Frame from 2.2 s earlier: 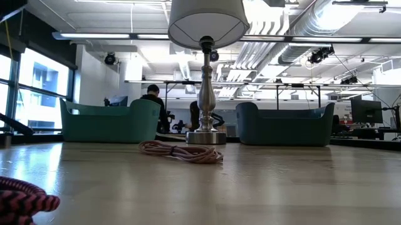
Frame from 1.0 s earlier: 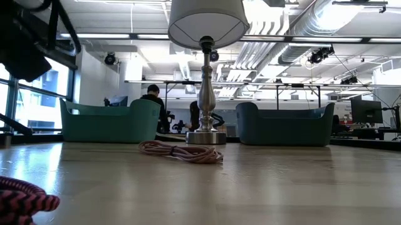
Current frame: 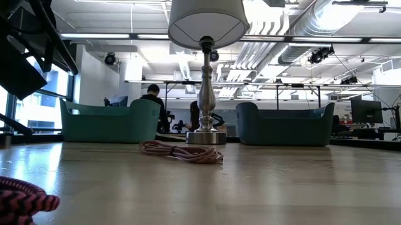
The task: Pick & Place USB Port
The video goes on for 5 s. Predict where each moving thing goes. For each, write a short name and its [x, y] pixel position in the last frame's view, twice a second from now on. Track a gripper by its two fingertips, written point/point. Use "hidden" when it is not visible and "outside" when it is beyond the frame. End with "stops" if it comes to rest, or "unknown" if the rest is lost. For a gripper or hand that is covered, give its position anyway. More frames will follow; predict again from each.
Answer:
dark purple coiled cable: hidden hidden hidden hidden [54, 76] [97, 61] [109, 70] [107, 83] hidden hidden hidden
robot's left gripper: outside outside outside outside [57, 76]/[57, 75] [106, 56]/[107, 56] [109, 72]/[110, 72] [106, 82]/[105, 83] [106, 80]/[104, 81] [98, 28]/[88, 20] [89, 24]/[81, 14]

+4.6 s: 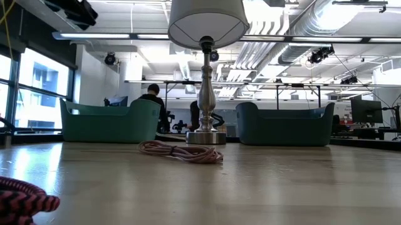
robot's left gripper: [94, 23]/[83, 14] [89, 24]/[81, 14] [89, 27]/[82, 17] [88, 21]/[80, 9] [87, 18]/[75, 8] [88, 18]/[74, 9] [79, 22]/[63, 14] stops
robot's right gripper: outside outside outside outside outside outside/[348, 6] outside outside outside outside outside

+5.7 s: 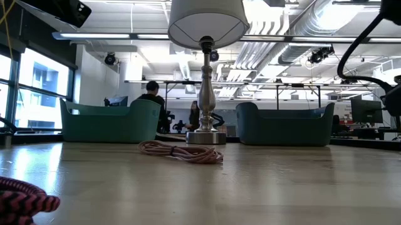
black coiled cable: hidden hidden [293, 39] [290, 60] [288, 90] hidden hidden hidden hidden hidden hidden
robot's left gripper: [77, 23]/[62, 15] [79, 23]/[64, 15] [80, 25]/[65, 18] [81, 31]/[68, 25] [83, 33]/[70, 28] [82, 33]/[70, 28] [75, 39]/[62, 33] [77, 22]/[59, 11] outside outside outside
robot's right gripper: outside [366, 88]/[367, 88] [294, 41]/[294, 41] [289, 69]/[289, 69] [291, 99]/[291, 99] [280, 102]/[288, 103] [265, 88]/[279, 95] outside/[239, 14] outside outside outside

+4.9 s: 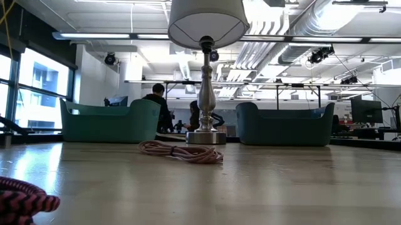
red and black braided cable: [18, 201] [18, 201] [18, 201] [18, 201] [18, 201] [18, 201] [18, 201] [18, 201] [30, 197] [43, 193] [56, 189]
robot's left gripper: outside outside outside outside outside outside [30, 95]/outside [23, 101]/outside [9, 133]/outside [8, 175]/outside outside

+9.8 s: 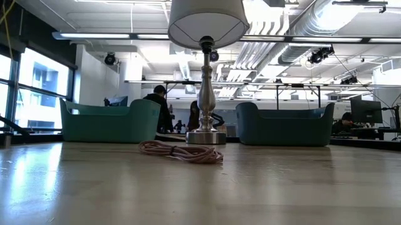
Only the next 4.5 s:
red and black braided cable: hidden hidden [302, 13] [296, 41] [291, 64] hidden hidden hidden hidden hidden
robot's left gripper: outside outside outside outside outside outside outside [174, 33]/[155, 28] [179, 60]/[166, 51] [184, 51]/[171, 43]
robot's right gripper: outside outside outside [281, 42]/[281, 42] [284, 66]/[285, 66] [270, 51]/[277, 53] outside/[274, 2] outside outside outside

